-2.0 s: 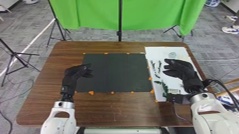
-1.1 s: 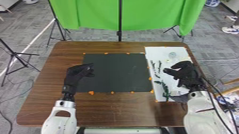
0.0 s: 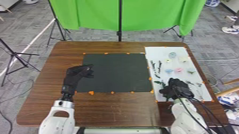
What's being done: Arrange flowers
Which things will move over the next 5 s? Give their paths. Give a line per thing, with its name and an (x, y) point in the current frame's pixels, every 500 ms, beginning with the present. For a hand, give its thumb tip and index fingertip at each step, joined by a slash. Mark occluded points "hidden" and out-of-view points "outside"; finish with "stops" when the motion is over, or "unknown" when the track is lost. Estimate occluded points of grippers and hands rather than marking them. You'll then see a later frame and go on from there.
green leafy stem: (164, 90) (165, 91) (165, 85) (139, 76) (117, 77) (108, 77) (103, 74) (98, 70) (94, 76) (93, 82) (92, 82)
left robot hand: (94, 77)/(93, 65) (94, 77)/(93, 65) (91, 79)/(90, 67) (85, 77)/(83, 66) (78, 71)/(75, 60) (81, 69)/(78, 58) (80, 70)/(76, 59) (78, 72)/(74, 61) (78, 71)/(74, 61) stops
right robot hand: (159, 91)/(168, 84) (163, 92)/(164, 86) (163, 83)/(166, 78) (137, 72)/(140, 67) (113, 72)/(117, 67) (105, 73)/(108, 68) (100, 72)/(102, 67) (95, 67)/(98, 63) (92, 73)/(95, 68) (94, 77)/(95, 73) (92, 78)/(94, 73)

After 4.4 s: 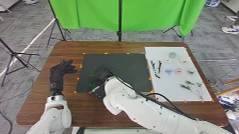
left robot hand: (77, 71)/(72, 60) (77, 71)/(72, 60) (77, 71)/(72, 61) (76, 72)/(72, 61) (75, 73)/(70, 62) (73, 74)/(69, 63) stops
right robot hand: (94, 77)/(95, 73) (93, 77)/(94, 73) (91, 78)/(94, 74) (99, 70)/(102, 65) (119, 49)/(124, 44) (140, 29)/(146, 22) (158, 28)/(166, 21) (174, 57)/(184, 50) (190, 86)/(202, 79) (189, 90)/(200, 84) (192, 94)/(198, 89)

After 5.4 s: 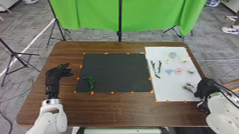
branched sprig with olive tufts: (193, 89) (179, 72) (152, 64) (120, 68) (112, 71) (114, 75) (115, 78) (116, 79) stops
right robot hand: (195, 95)/(197, 90) (181, 77)/(184, 74) (153, 68)/(158, 66) (119, 73)/(123, 69) (111, 75)/(115, 73) (112, 79)/(116, 76) (113, 81)/(117, 77) stops

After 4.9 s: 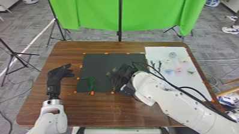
dark forked stem: (156, 69) (156, 69) (156, 69) (156, 69) (156, 69) (156, 69) (156, 69) hidden (156, 67) (152, 64) (141, 72)
right robot hand: (112, 82)/(115, 77) (113, 82)/(116, 75) (114, 81)/(118, 71) (123, 71)/(129, 60) (148, 54)/(157, 45) (152, 63)/(158, 56) (153, 68)/(157, 62) (154, 68)/(156, 64) (152, 67)/(154, 63) (148, 64)/(150, 60) (137, 71)/(139, 67)

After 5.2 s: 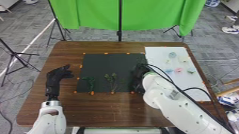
right robot hand: (132, 77)/(134, 73) (127, 77)/(129, 72) (130, 77)/(131, 73) (129, 78)/(131, 72) (129, 78)/(132, 71) (130, 78)/(133, 69) (131, 78)/(135, 67) (148, 74)/(153, 66) (166, 70)/(170, 64) (167, 72)/(171, 69) (169, 74)/(172, 75)

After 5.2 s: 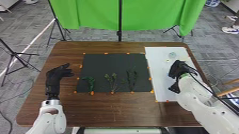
light blue flower: (170, 74) (137, 61) (94, 67) (82, 79) (81, 83) (83, 81) stops
left robot hand: (74, 74)/(69, 64) (63, 80)/(59, 70) (60, 80)/(54, 70) (63, 77)/(58, 67) (65, 77)/(60, 67) (66, 77)/(61, 66) (66, 77)/(61, 67) (66, 79)/(61, 68) (68, 80)/(63, 69) stops
right robot hand: (169, 75)/(172, 76) (138, 61)/(141, 62) (95, 66)/(98, 67) (82, 77)/(84, 78) (81, 80)/(83, 81) (82, 79)/(83, 77) (82, 73)/(82, 68) (83, 64)/(82, 55) (125, 53)/(119, 36) (166, 58)/(166, 49) (176, 67)/(175, 61)

